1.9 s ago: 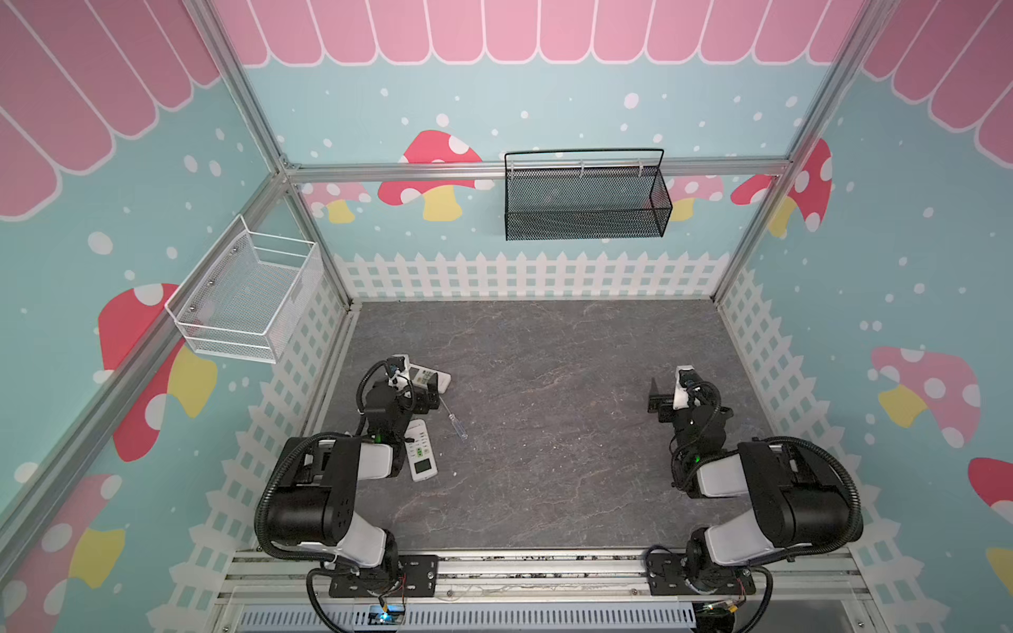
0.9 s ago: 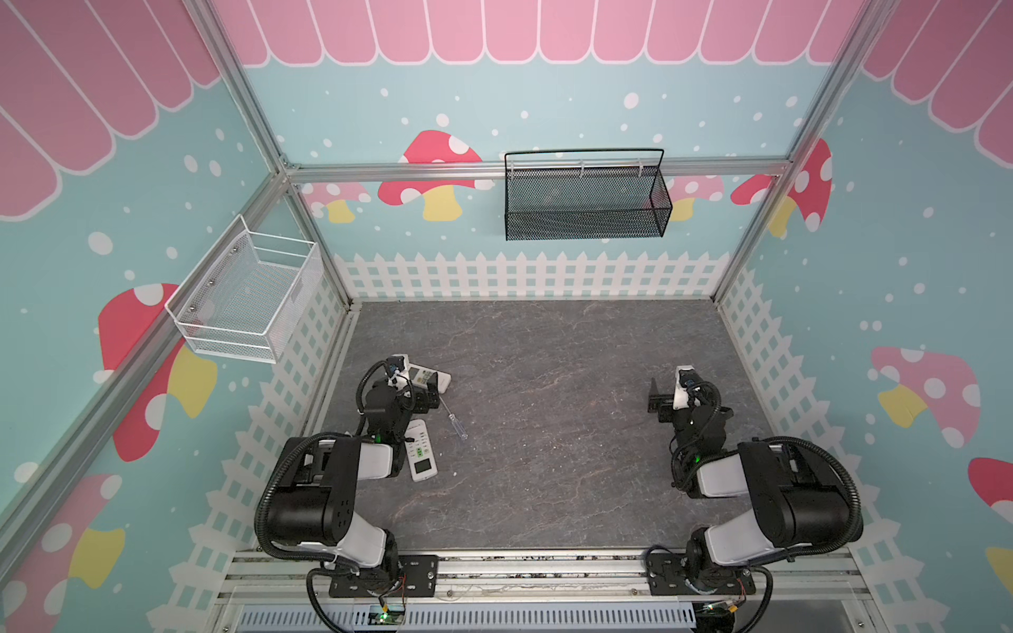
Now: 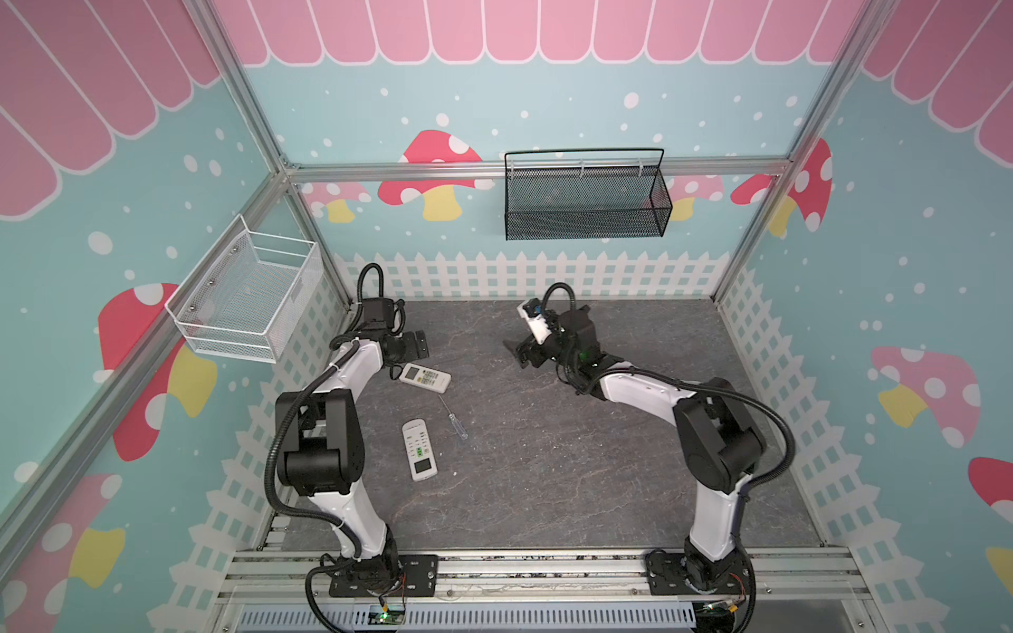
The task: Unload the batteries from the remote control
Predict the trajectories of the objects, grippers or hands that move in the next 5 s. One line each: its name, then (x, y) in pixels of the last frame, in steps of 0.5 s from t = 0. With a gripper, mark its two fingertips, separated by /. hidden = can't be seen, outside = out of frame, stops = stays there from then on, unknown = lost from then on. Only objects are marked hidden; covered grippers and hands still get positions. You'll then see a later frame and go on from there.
white remote control: (424, 378) (424, 378) (423, 377) (423, 377) (424, 373) (477, 349) (522, 341) (537, 345) (531, 352) (526, 359) (526, 365)
left gripper: (423, 332)/(407, 335) (406, 336)/(392, 341) (403, 337)/(389, 341) (400, 335)/(386, 340) (404, 329)/(391, 334) (444, 325)/(423, 327) (480, 306)/(469, 339) (501, 315)/(495, 359) (510, 332)/(501, 370) (513, 343)/(505, 372) (513, 358)/(508, 369)
right gripper: (505, 343)/(524, 335) (442, 383)/(456, 371) (435, 388)/(446, 371) (434, 389)/(442, 375) (435, 386)/(442, 375) (490, 365)/(498, 352) (538, 359)/(547, 344) (556, 363)/(565, 347) (551, 369)/(560, 353) (547, 375)/(555, 360) (546, 379)/(555, 361)

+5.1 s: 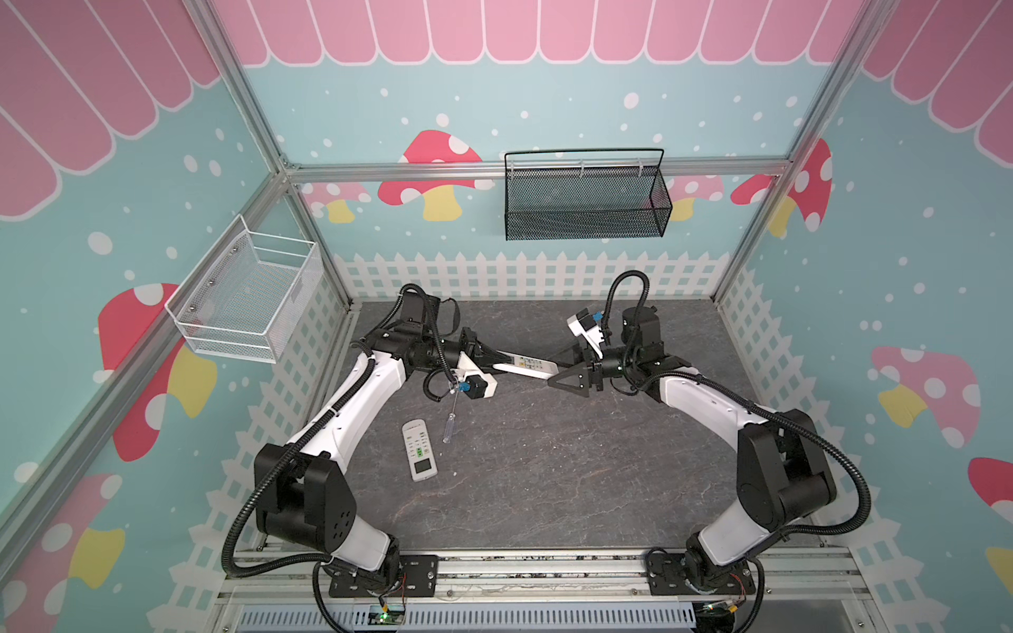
white remote control: (526, 366) (522, 347) (528, 383) (533, 401) (539, 407) (540, 411) (533, 406) stops
small white battery cover: hidden (541, 344) (545, 379) (550, 397) (556, 406) (559, 409) (556, 417) (573, 445) stops
left gripper: (513, 359)/(508, 369) (510, 347)/(512, 355) (518, 381)/(517, 387) (524, 398)/(522, 404) (529, 404)/(528, 411) (530, 406)/(529, 413) (525, 403)/(523, 409) (523, 402)/(521, 409) (525, 404)/(523, 410) (520, 403)/(517, 410) (512, 398)/(506, 404)
right gripper: (546, 383)/(556, 359) (566, 380)/(578, 349) (558, 399)/(565, 387) (554, 407)/(560, 402) (554, 407)/(559, 402) (554, 409)/(559, 405) (553, 413)/(557, 408) (556, 414)/(561, 409) (568, 421)/(575, 415) (570, 443)/(578, 434) (570, 445)/(578, 437)

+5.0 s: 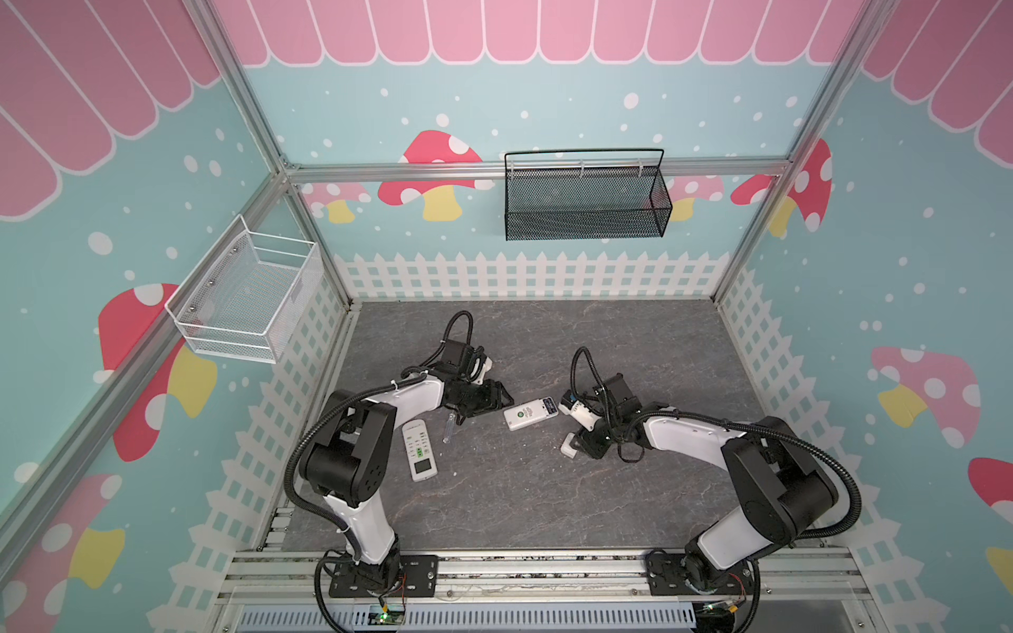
small white battery cover: (570, 445) (570, 445) (599, 425) (631, 414) (640, 412) stops
clear-handled screwdriver: (451, 418) (451, 418) (451, 418) (451, 418) (451, 418) (451, 418) (451, 418) (451, 416) (450, 395) (453, 346) (470, 320)
left gripper: (513, 399)/(506, 405) (497, 385)/(492, 392) (473, 386)/(468, 396) (461, 393)/(453, 403) (459, 403)/(447, 409) (460, 409)/(446, 411) (458, 410)/(448, 410) (456, 407)/(449, 407) (454, 385)/(447, 385) (455, 335)/(449, 336) (471, 305)/(464, 309)
right gripper: (570, 445)/(578, 437) (571, 443)/(578, 437) (605, 428)/(604, 418) (637, 419)/(635, 408) (651, 413)/(648, 397) (653, 408)/(650, 389) (655, 406)/(652, 387) (658, 405)/(656, 382) (660, 404)/(658, 376) (657, 406)/(654, 372) (643, 410)/(636, 373)

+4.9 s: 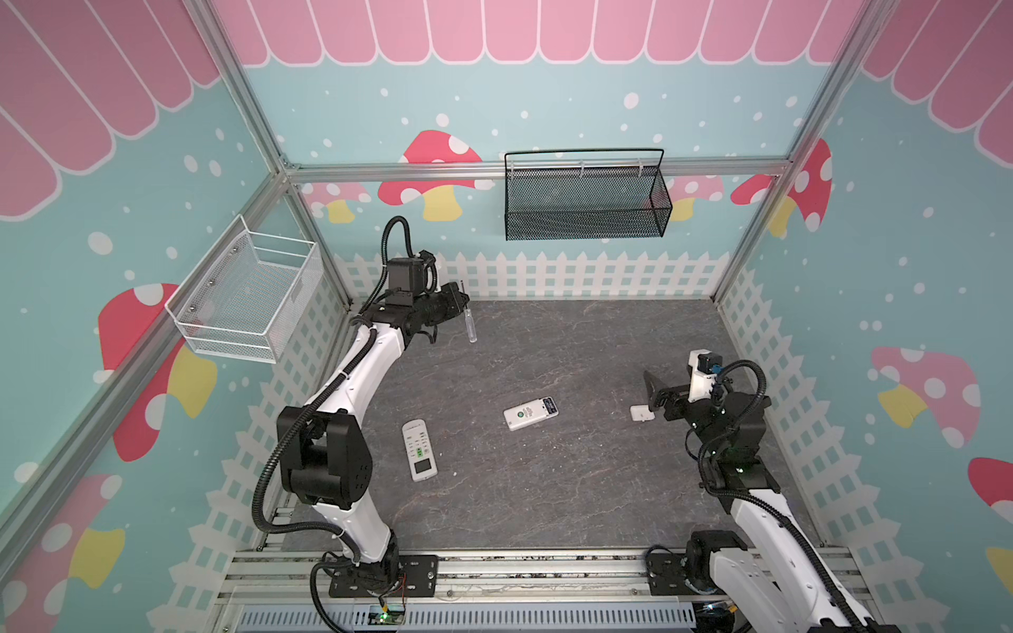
clear-handled screwdriver: (467, 313) (480, 335) (494, 334) (507, 335) (510, 335) (514, 335) (553, 329) (568, 338) (565, 355) (563, 347) (560, 357)
left gripper: (469, 298)/(462, 302) (477, 323)/(471, 328) (490, 325)/(485, 329) (503, 326)/(498, 330) (508, 327)/(504, 332) (514, 323)/(508, 335) (516, 318)/(504, 341) (509, 297)/(498, 311) (521, 321)/(516, 328) (525, 337)/(523, 341) (540, 353)/(538, 358)
right gripper: (651, 408)/(644, 372) (620, 414)/(612, 376) (571, 403)/(564, 365) (536, 383)/(531, 350) (520, 363)/(519, 344) (519, 351)/(522, 342) (556, 342)/(561, 335) (570, 349)/(576, 341) (568, 363)/(573, 357) (570, 357)/(574, 350) (567, 364)/(571, 358)

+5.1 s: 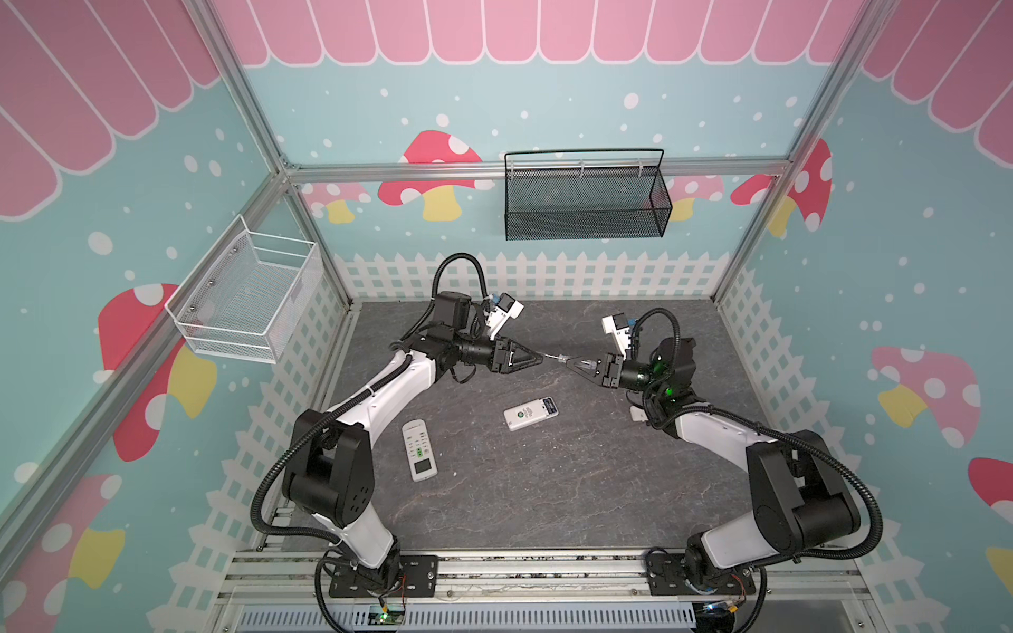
clear-handled screwdriver: (559, 359) (559, 362) (559, 361) (562, 362) (570, 368) (574, 370) (594, 372) (610, 376) (618, 379) stops
left gripper: (543, 356)/(541, 361) (540, 354)/(538, 359) (541, 353)/(540, 358) (543, 354)/(541, 359) (547, 359)/(546, 363) (549, 359)/(547, 364) (538, 352)/(537, 358) (529, 380)/(522, 387) (525, 415)/(508, 426) (527, 430)/(508, 441) (534, 434)/(518, 447)
right gripper: (567, 366)/(570, 359) (567, 369)/(570, 362) (573, 380)/(584, 362) (570, 381)/(582, 364) (570, 376)/(576, 367) (573, 375)/(577, 367) (595, 378)/(600, 370) (608, 380)/(613, 372) (615, 383)/(621, 374) stops

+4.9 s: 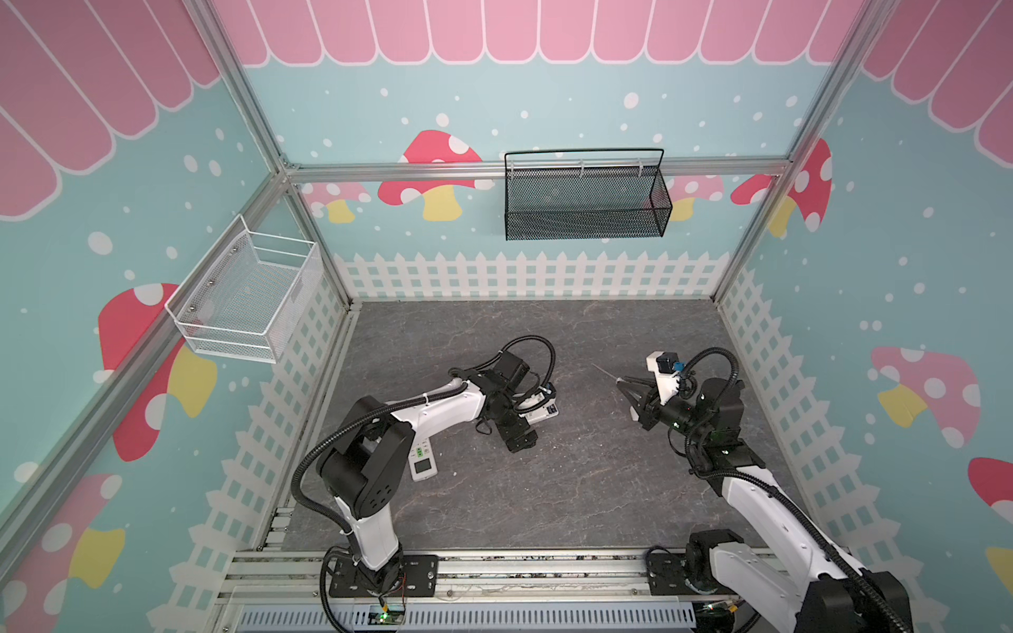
white remote control: (530, 413) (532, 416) (530, 424) (517, 446) (510, 457) stops
clear-handled screwdriver: (619, 381) (618, 383) (617, 385) (604, 398) (585, 419) (572, 443) (563, 454) stops
left gripper: (535, 438)/(516, 449) (531, 423)/(523, 440) (523, 417)/(526, 438) (512, 438)/(518, 459) (510, 447)/(516, 468) stops
right gripper: (616, 386)/(622, 377) (615, 388)/(621, 379) (614, 389)/(620, 381) (601, 403)/(607, 395) (583, 424)/(588, 416) (571, 448)/(575, 440) (564, 459)/(568, 451) stops

